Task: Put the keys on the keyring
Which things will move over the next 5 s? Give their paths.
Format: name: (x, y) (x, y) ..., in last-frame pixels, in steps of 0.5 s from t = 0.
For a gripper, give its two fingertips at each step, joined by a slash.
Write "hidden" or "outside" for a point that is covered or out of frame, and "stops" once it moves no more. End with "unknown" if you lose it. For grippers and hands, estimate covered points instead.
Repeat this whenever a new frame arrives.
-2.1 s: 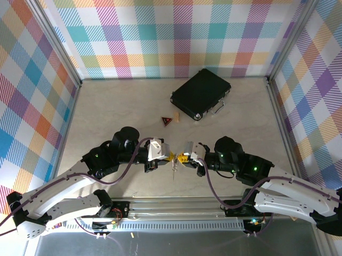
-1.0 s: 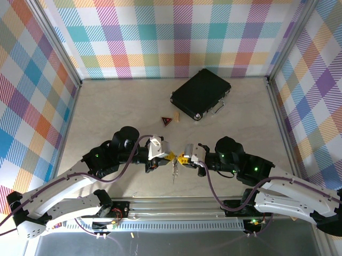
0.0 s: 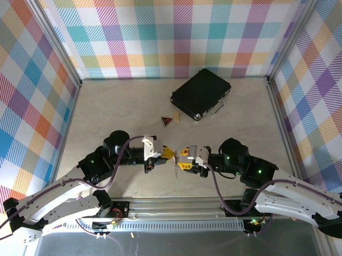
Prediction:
metal key holder with rings: (176, 164) (175, 163) (170, 169) (171, 169) (169, 171) (168, 172) (170, 172) (171, 173) stops
robot's left gripper: (173, 154)/(174, 154) (172, 152)/(172, 152) (169, 156)/(169, 157) (168, 158)/(168, 158) (168, 160)/(168, 160) (167, 161)/(167, 161) (167, 161)/(167, 162) (165, 154)/(166, 160) (164, 153)/(165, 158) (167, 154)/(168, 159) (166, 155)/(167, 161)
robot's right gripper: (179, 164)/(180, 155) (185, 158)/(187, 150) (179, 160)/(180, 154) (177, 164)/(178, 158) (173, 166)/(173, 161) (169, 167)/(170, 162) (170, 163)/(170, 162) (172, 159)/(172, 158) stops

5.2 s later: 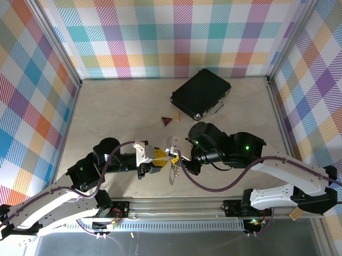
robot's left gripper: (167, 156)/(168, 162) (169, 158)/(169, 160) (168, 161)/(168, 161) (168, 162)/(168, 163) (168, 161)/(168, 161) (169, 159)/(169, 159) (170, 160)/(170, 161) (167, 158)/(168, 164) (167, 163)/(167, 163) stops
robot's right gripper: (173, 161)/(174, 160) (173, 161)/(173, 161) (172, 162)/(172, 161) (171, 163)/(172, 157) (173, 166)/(173, 157) (172, 163)/(173, 158) (174, 162)/(174, 161) (171, 162)/(171, 162) (171, 163)/(171, 162) (170, 170)/(170, 164) (169, 165)/(169, 165)

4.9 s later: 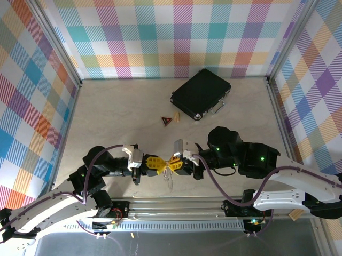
robot's left gripper: (166, 165)/(166, 165) (164, 160)/(165, 167) (167, 159)/(168, 163) (167, 158)/(168, 165) (168, 160)/(169, 164) (169, 163)/(169, 163) (167, 162)/(167, 162) (166, 163)/(166, 163) (166, 163)/(166, 163) (165, 160)/(166, 165) (168, 163)/(168, 163)
robot's right gripper: (169, 167)/(169, 164) (169, 164)/(169, 163) (171, 165)/(171, 165) (172, 163)/(172, 162) (171, 164)/(171, 163) (171, 165)/(171, 162) (175, 169)/(176, 158) (173, 165)/(174, 159) (170, 164)/(170, 163) stops

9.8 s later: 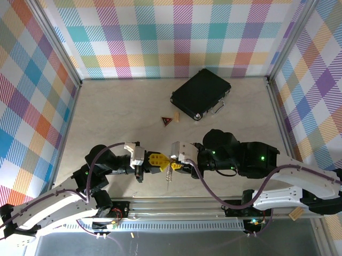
robot's left gripper: (169, 162)/(169, 162) (170, 162)/(170, 162) (169, 163)/(169, 163) (168, 163)/(168, 163) (167, 165)/(167, 165) (166, 165)/(166, 165) (166, 165)/(166, 165) (163, 156)/(164, 162) (165, 155)/(166, 162) (169, 159)/(169, 161) (168, 161)/(168, 162)

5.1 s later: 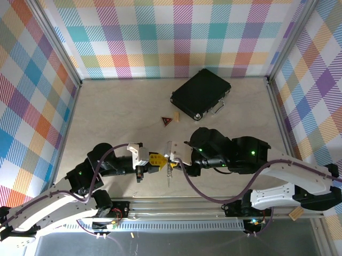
metal key holder with rings: (169, 172) (167, 173) (167, 173) (169, 174) (167, 174) (166, 174) (170, 174) (171, 174) (164, 175) (162, 176) (162, 178)
robot's right gripper: (171, 163)/(172, 159) (173, 162)/(173, 160) (172, 163)/(172, 162) (177, 170)/(178, 158) (171, 170)/(172, 158) (170, 164)/(170, 163) (167, 163)/(168, 162) (168, 169)/(169, 161) (171, 165)/(172, 162) (171, 166)/(171, 164) (169, 169)/(170, 165)

